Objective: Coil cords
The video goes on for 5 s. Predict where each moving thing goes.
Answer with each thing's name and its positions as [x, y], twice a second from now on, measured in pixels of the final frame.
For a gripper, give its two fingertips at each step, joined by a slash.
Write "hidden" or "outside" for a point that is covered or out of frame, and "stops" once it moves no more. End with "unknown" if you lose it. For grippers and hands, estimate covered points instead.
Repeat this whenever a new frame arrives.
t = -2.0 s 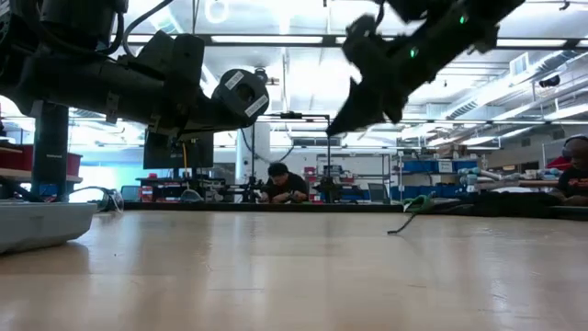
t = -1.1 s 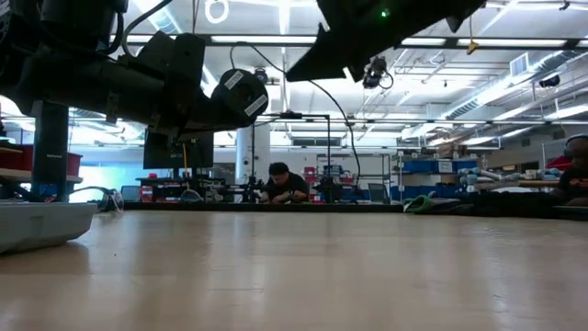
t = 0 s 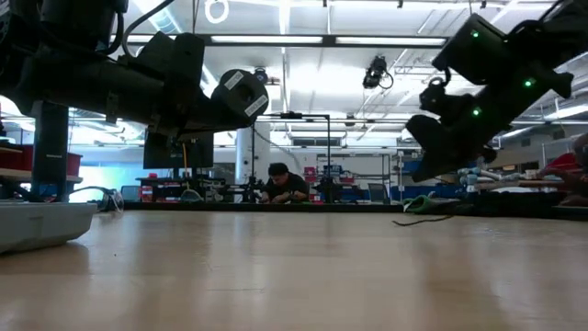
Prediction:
black cord spool: [239, 98] [239, 97] [239, 96] [239, 92] [239, 91] [238, 99] [237, 114] [240, 118] [243, 115] [243, 110] [246, 101]
thin black cord: [377, 187] [360, 194] [343, 201] [331, 204] [334, 204] [340, 195] [339, 179] [330, 173] [329, 181] [334, 195] [306, 203]
robot's left gripper: [239, 123]/[239, 123] [240, 123]/[240, 123] [240, 120]/[240, 120] [241, 115]/[241, 115] [242, 109]/[242, 109] [239, 124]/[239, 124] [234, 138]/[234, 138] [243, 145]/[243, 145] [244, 136]/[244, 136] [246, 131]/[246, 131] [248, 126]/[248, 126]
robot's right gripper: [415, 179]/[415, 179] [432, 182]/[439, 182] [359, 115]/[364, 122] [275, 165]/[281, 165] [258, 184]/[263, 186] [293, 184]/[294, 184] [297, 101]/[297, 101] [259, 84]/[259, 84] [254, 78]/[254, 79] [278, 103]/[279, 106] [306, 113]/[307, 116]

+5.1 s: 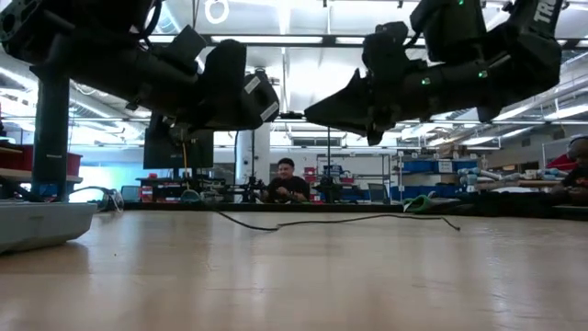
black cord spool: [246, 99] [248, 87] [251, 85] [252, 87] [250, 100] [245, 115] [242, 113] [246, 110] [245, 109] [247, 99] [253, 100]
thin black cord: [299, 204] [299, 206] [302, 207] [311, 206] [326, 199] [323, 193] [322, 190] [326, 196] [326, 188] [331, 203] [334, 205]
robot's left gripper: [250, 123]/[250, 123] [254, 109]/[254, 109] [257, 107]/[257, 107] [258, 107]/[258, 107] [251, 128]/[251, 128] [245, 137]/[245, 137] [246, 138]/[246, 138] [253, 133]/[253, 133] [252, 134]/[252, 134] [257, 123]/[257, 123] [261, 126]/[261, 126]
robot's right gripper: [306, 115]/[307, 118] [254, 149]/[256, 153] [239, 165]/[244, 169] [255, 178]/[255, 178] [304, 133]/[304, 133] [287, 91]/[287, 91] [274, 63]/[274, 63] [299, 112]/[299, 112] [280, 76]/[280, 76] [288, 137]/[288, 137] [303, 148]/[303, 148]

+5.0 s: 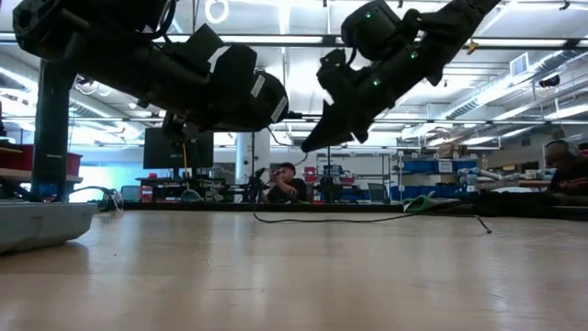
black cord spool: [253, 100] [249, 114] [247, 117] [248, 114] [255, 106] [262, 99] [257, 94] [252, 88] [247, 83] [243, 80] [247, 70]
thin black cord: [334, 205] [332, 199] [330, 197] [329, 191] [330, 194] [331, 197] [336, 198] [342, 199] [347, 200] [343, 200] [349, 202]
robot's left gripper: [261, 126]/[261, 126] [253, 141]/[253, 141] [250, 142]/[250, 142] [253, 138]/[253, 138] [263, 137]/[263, 137] [271, 123]/[271, 123] [264, 113]/[264, 113] [261, 106]/[261, 106] [262, 104]/[262, 104] [264, 102]/[264, 102] [269, 91]/[269, 91]
robot's right gripper: [303, 148]/[303, 148] [307, 116]/[307, 116] [303, 103]/[303, 103] [283, 73]/[283, 73] [262, 79]/[262, 79] [261, 77]/[262, 81] [282, 91]/[282, 95] [268, 121]/[271, 126] [243, 128]/[247, 135] [217, 129]/[217, 129] [222, 161]/[222, 161]

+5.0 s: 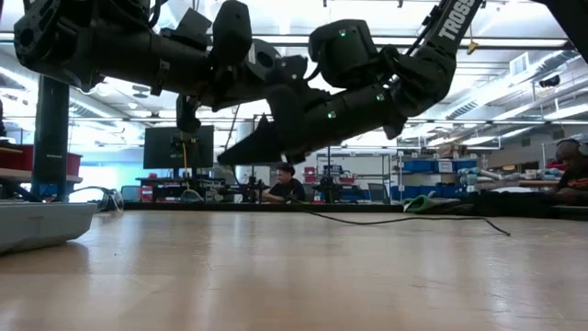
black cord spool: [247, 70] [234, 85] [230, 115] [226, 142] [222, 159] [221, 165] [225, 158] [230, 154] [241, 149] [257, 145] [266, 145]
thin black cord: [349, 202] [369, 203] [379, 199] [383, 204] [390, 215] stops
robot's left gripper: [269, 91]/[269, 91] [250, 108]/[250, 108] [243, 147]/[243, 147] [235, 172]/[235, 172] [225, 196]/[225, 196] [225, 196]/[225, 196] [231, 189]/[231, 189] [238, 178]/[238, 178] [242, 168]/[242, 168] [253, 143]/[253, 143] [249, 153]/[249, 153]
robot's right gripper: [222, 161]/[222, 161] [274, 177]/[274, 177] [293, 139]/[293, 139] [284, 127]/[286, 132] [283, 133]/[283, 136] [249, 140]/[248, 144] [252, 148]/[252, 149] [260, 143]/[260, 143] [270, 160]/[270, 160] [276, 178]/[276, 178] [283, 192]/[283, 192]

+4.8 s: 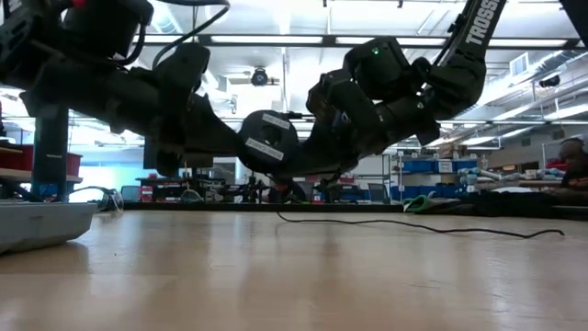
black cord spool: [266, 143] [259, 159] [248, 176] [246, 178] [250, 171] [254, 163] [259, 149] [263, 132] [268, 113] [269, 106] [263, 138]
thin black cord: [393, 219] [393, 220] [393, 221] [393, 221] [393, 221] [393, 220] [393, 219] [391, 216] [388, 212] [383, 199] [368, 161]
robot's left gripper: [250, 149]/[251, 149] [242, 167]/[242, 167] [228, 186]/[228, 186] [228, 187]/[228, 187] [225, 190]/[225, 190] [237, 169]/[237, 169] [241, 161]/[241, 161] [250, 137]/[250, 137] [257, 109]/[257, 109] [257, 112]/[257, 112] [248, 145]/[248, 145]
robot's right gripper: [273, 171]/[273, 171] [289, 196]/[289, 197] [302, 207]/[302, 208] [300, 205]/[300, 206] [330, 217]/[330, 217] [335, 179]/[335, 180] [298, 202]/[303, 203] [305, 214]/[308, 214] [309, 221]/[311, 220] [318, 194]/[319, 195] [329, 119]/[329, 119]

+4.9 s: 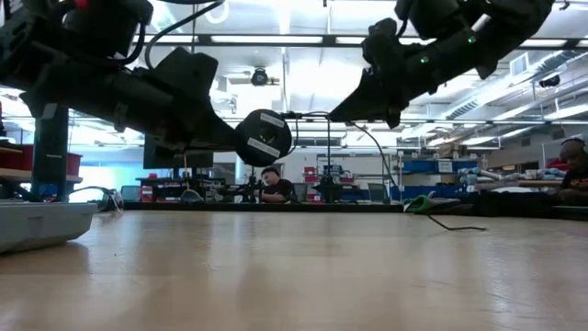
black cord spool: [263, 138] [263, 139] [261, 146] [257, 147] [252, 140] [260, 123] [243, 127] [240, 124] [243, 125] [245, 134] [247, 130]
thin black cord: [374, 161] [345, 160] [310, 154] [301, 149] [298, 148] [302, 170] [302, 185] [302, 189] [318, 191] [314, 156] [296, 163]
robot's left gripper: [248, 145]/[248, 145] [248, 145]/[248, 145] [245, 152]/[245, 152] [243, 155]/[243, 155] [241, 141]/[241, 141] [249, 128]/[249, 128] [228, 133]/[228, 133] [227, 132]/[227, 132] [230, 132]/[230, 132] [229, 144]/[229, 144] [231, 147]/[231, 147]
robot's right gripper: [331, 119]/[331, 120] [289, 116]/[289, 116] [271, 99]/[271, 99] [270, 96]/[270, 96] [257, 109]/[257, 109] [269, 160]/[269, 160] [278, 171]/[279, 172] [293, 181]/[294, 183] [300, 181]/[300, 181] [289, 115]/[289, 115] [272, 120]/[272, 120]

